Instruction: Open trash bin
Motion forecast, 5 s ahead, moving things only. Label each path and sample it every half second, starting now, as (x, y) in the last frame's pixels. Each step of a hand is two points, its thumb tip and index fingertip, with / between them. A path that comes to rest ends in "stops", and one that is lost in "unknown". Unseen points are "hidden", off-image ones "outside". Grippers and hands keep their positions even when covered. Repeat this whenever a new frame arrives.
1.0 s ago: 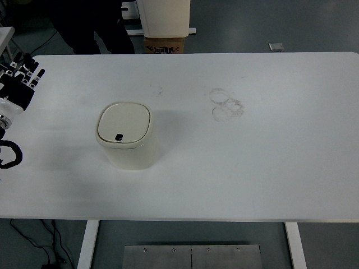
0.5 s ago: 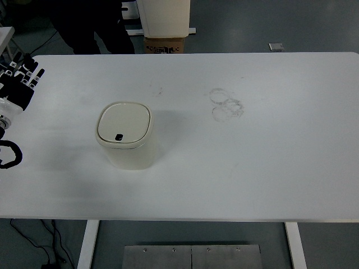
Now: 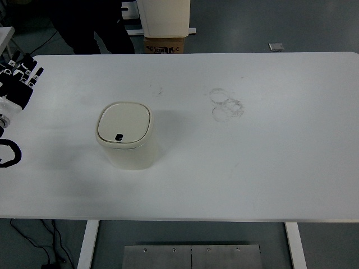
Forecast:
cream trash bin lid: (124, 123) (124, 123) (124, 123) (124, 123) (124, 123) (124, 123) (124, 123) (124, 123) (124, 123) (124, 123) (123, 114)
black and white robot hand: (32, 58)/(43, 68) (31, 58)/(42, 68) (28, 50)/(38, 60) (52, 29)/(60, 33) (106, 76)/(105, 70) (113, 108)/(121, 95) (107, 134)/(114, 114) (104, 144)/(111, 120) (108, 151)/(116, 127) (109, 155)/(117, 131) (108, 140)/(116, 116)

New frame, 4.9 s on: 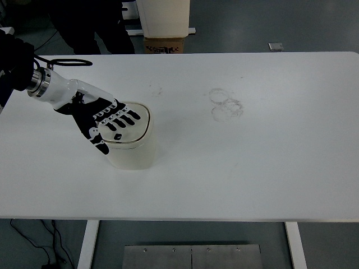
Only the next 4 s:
cream trash bin lid: (123, 122) (123, 91) stops
black and white robot hand: (107, 154)/(116, 130) (109, 92)/(113, 71) (91, 47)/(95, 31) (57, 24)/(61, 13) (16, 35)/(20, 32) (12, 46)/(18, 52) (15, 58)/(23, 65) (19, 63)/(27, 72) (18, 65)/(26, 73)

